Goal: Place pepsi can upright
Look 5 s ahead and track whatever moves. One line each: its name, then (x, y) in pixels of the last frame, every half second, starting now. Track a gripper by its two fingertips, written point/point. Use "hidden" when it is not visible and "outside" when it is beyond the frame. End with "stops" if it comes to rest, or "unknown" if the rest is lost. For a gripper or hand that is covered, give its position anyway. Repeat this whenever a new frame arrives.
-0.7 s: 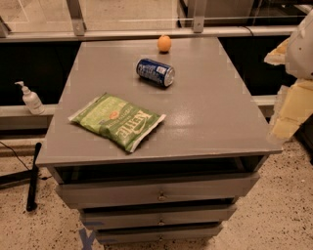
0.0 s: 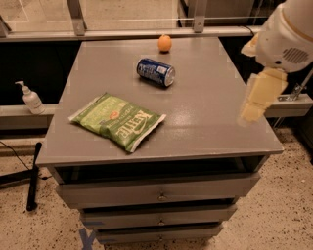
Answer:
blue pepsi can: (156, 73) (156, 73) (156, 73) (156, 73) (156, 73) (156, 73) (156, 73) (156, 73) (158, 73) (160, 63) (169, 56)
robot gripper: (243, 122)/(243, 51) (210, 106)/(216, 48) (176, 90)/(189, 45) (161, 85)/(173, 43) (145, 80)/(158, 41) (137, 83)/(153, 46) (138, 84)/(152, 53) (142, 83)/(153, 59) (145, 80)/(155, 62) (146, 70)/(156, 53) (154, 61)/(165, 44)

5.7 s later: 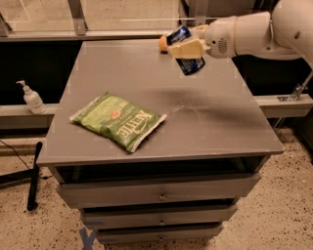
blue pepsi can: (185, 50) (197, 59) (202, 65) (204, 68) (209, 71) (216, 74) (222, 81) (222, 83) (221, 85) stops
robot gripper: (169, 50)/(179, 34) (183, 59)/(194, 42) (189, 65)/(201, 48) (192, 67)/(204, 50) (198, 70)/(211, 54) (205, 74)/(218, 58) (212, 82)/(224, 65) (213, 85)/(224, 67) (212, 88)/(223, 69) (215, 91)/(225, 65) (228, 94)/(233, 55)

